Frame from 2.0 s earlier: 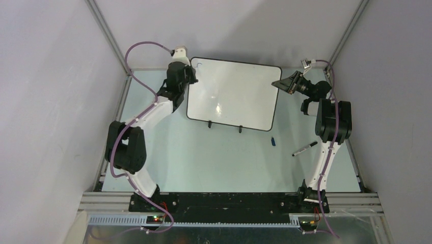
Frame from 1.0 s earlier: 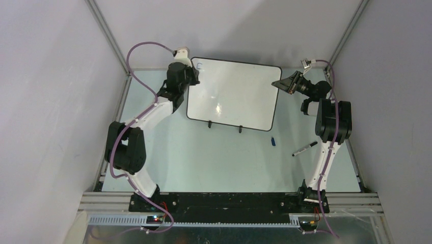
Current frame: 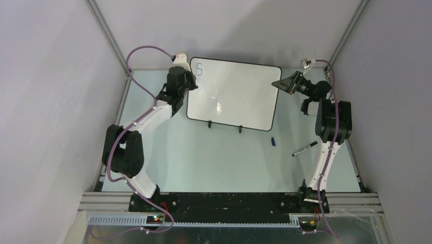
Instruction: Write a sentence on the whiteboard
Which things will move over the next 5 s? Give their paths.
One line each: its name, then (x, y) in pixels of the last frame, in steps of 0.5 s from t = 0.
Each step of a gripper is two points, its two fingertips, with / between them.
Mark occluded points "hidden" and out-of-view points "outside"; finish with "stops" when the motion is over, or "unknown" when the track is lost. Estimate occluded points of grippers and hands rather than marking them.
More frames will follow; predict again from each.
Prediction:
blue whiteboard marker: (195, 79) (193, 82) (198, 77) (201, 74) (201, 74) (202, 75) (201, 76) (200, 76) (200, 75) (201, 73) (201, 71)
robot's left gripper: (193, 77)/(194, 77) (191, 80)/(192, 80) (197, 74)/(198, 74) (202, 71)/(203, 71) (203, 73)/(204, 73) (203, 73)/(204, 73) (202, 73)/(203, 73) (201, 73)/(202, 73) (200, 71)/(201, 70) stops

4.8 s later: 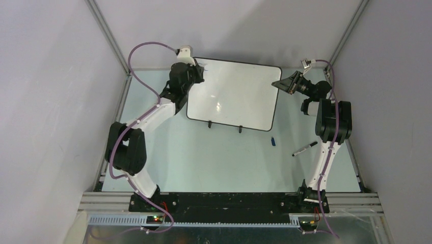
blue whiteboard marker: (201, 71) (202, 71) (202, 69) (202, 70) (202, 73) (201, 76) (201, 78) (202, 79) (202, 80) (200, 80) (197, 80)
robot's left gripper: (202, 68)/(203, 68) (202, 68)/(203, 68) (202, 67)/(203, 67) (202, 67)/(203, 67) (202, 71)/(203, 71) (201, 74)/(202, 74) (201, 77)/(202, 77) (202, 79)/(203, 79) (203, 79)/(204, 79) (199, 76)/(200, 76) (198, 77)/(199, 77)

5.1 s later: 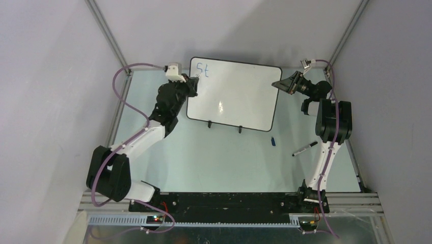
blue whiteboard marker: (197, 80) (195, 80) (195, 80) (198, 79) (201, 77) (203, 77) (205, 77) stops
robot's left gripper: (196, 78)/(197, 78) (194, 78)/(195, 78) (194, 78)/(195, 78) (197, 76)/(198, 76) (203, 75)/(204, 75) (206, 77)/(207, 77) stops

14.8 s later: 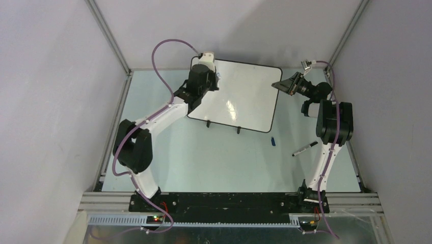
blue whiteboard marker: (217, 79) (217, 78) (217, 77) (217, 78) (217, 79) (216, 78) (215, 77) (213, 72) (207, 83) (206, 81) (211, 80)
robot's left gripper: (217, 78)/(218, 78) (218, 76)/(219, 76) (216, 75)/(217, 75) (218, 76)/(219, 76) (217, 78)/(218, 78) (216, 81)/(217, 82) (215, 73)/(216, 74) (213, 71)/(214, 71) (206, 79)/(207, 80) (205, 78)/(206, 78) (212, 79)/(213, 79)

